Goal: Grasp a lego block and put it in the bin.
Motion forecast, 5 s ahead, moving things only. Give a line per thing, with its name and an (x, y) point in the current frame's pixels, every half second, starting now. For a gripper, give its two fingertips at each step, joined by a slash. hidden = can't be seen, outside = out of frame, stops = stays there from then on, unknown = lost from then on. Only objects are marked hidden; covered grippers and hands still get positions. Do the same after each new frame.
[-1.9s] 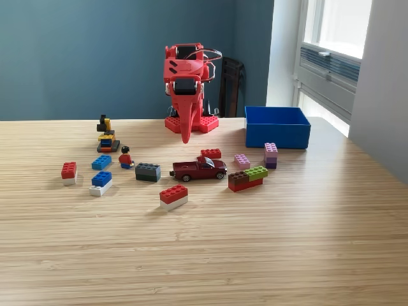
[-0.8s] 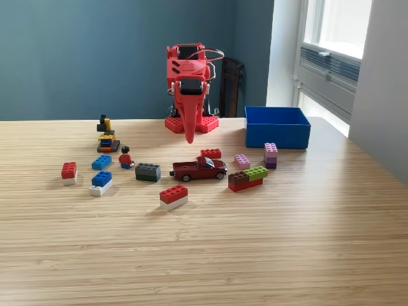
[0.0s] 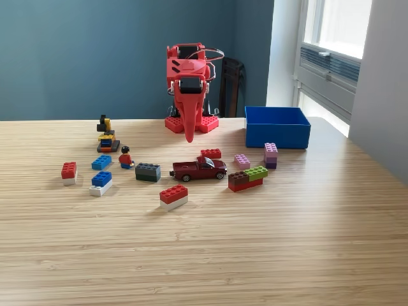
lego minifigure with red torso: (126, 157) (126, 157) (126, 157) (126, 157) (126, 157) (126, 157) (127, 158) (127, 158) hidden hidden (179, 126)
gripper: (190, 140)/(190, 140) (184, 124)/(183, 121) (163, 117)/(153, 116) (148, 126)/(130, 129) (134, 141)/(117, 148) (132, 155)/(117, 163) (134, 165)/(121, 174) (135, 166)/(129, 170) (135, 165)/(132, 168) (144, 152)/(141, 155) (169, 136)/(167, 140)

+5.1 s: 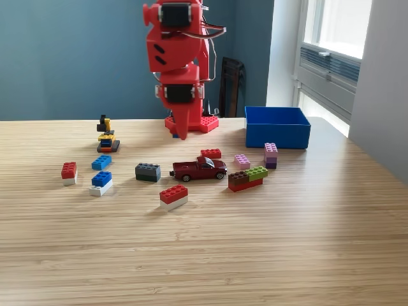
lego minifigure with red torso: (179, 126) (246, 116) (288, 102) (298, 94) hidden hidden hidden hidden hidden hidden hidden
gripper: (181, 135)/(181, 139) (251, 124)/(254, 127) (289, 108)/(294, 110) (297, 101)/(310, 105) (296, 102)/(306, 104) (279, 115)/(279, 115) (215, 123)/(215, 123) (185, 129)/(185, 129) (186, 129)/(186, 130) (182, 134)/(182, 134) (188, 142)/(188, 142)

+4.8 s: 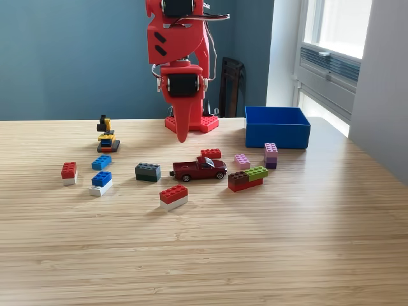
pink and purple lego stack: (270, 156) (270, 156) (270, 156) (270, 156) (270, 156) (270, 156) (270, 156) (270, 156) (267, 156) (275, 148) (280, 119)
gripper: (182, 143)/(182, 143) (217, 138)/(217, 139) (254, 136)/(268, 138) (259, 135)/(274, 137) (264, 135)/(277, 137) (265, 138)/(281, 141) (267, 147)/(283, 150) (264, 164)/(278, 169) (264, 164)/(269, 166) (274, 158)/(278, 160) (279, 119)/(284, 119)

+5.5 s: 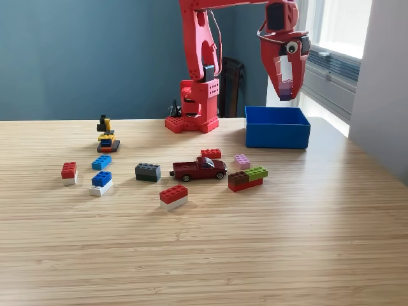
pink and purple lego stack: (286, 90) (288, 99) (285, 122) (284, 127) stops
gripper: (285, 99)/(290, 99) (286, 97)/(292, 98) (285, 100)/(295, 100) (279, 110)/(279, 110) (226, 123)/(226, 123) (209, 127)/(209, 127) (205, 129)/(205, 129) (199, 136)/(199, 136) (157, 137)/(156, 137) (139, 146)/(130, 147) (124, 145)/(112, 145)

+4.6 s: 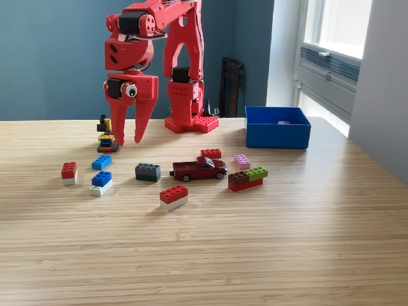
gripper: (135, 145)/(125, 146) (121, 145)/(107, 145) (113, 146)/(97, 145) (118, 154)/(103, 154) (113, 161)/(97, 161) (108, 160)/(94, 160) (110, 164)/(95, 164) (107, 165)/(88, 165) (104, 168)/(84, 167) (106, 169)/(82, 169) (108, 170)/(91, 170)

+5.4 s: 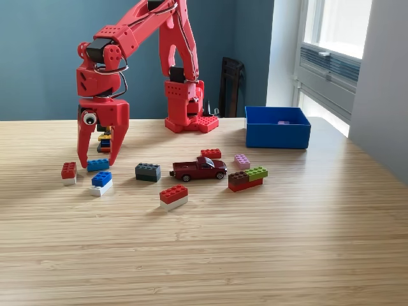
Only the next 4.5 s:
light blue lego brick: (98, 165) (122, 160) (160, 144) (225, 130) (264, 115) (295, 100) (305, 83) (311, 77) (322, 117) (347, 141)
gripper: (108, 169)/(92, 170) (127, 163)/(113, 166) (163, 144)/(151, 150) (232, 130)/(228, 137) (269, 118)/(274, 124) (295, 99)/(306, 102) (302, 90)/(314, 92) (306, 68)/(319, 67) (303, 71)/(320, 70) (301, 75)/(315, 75)

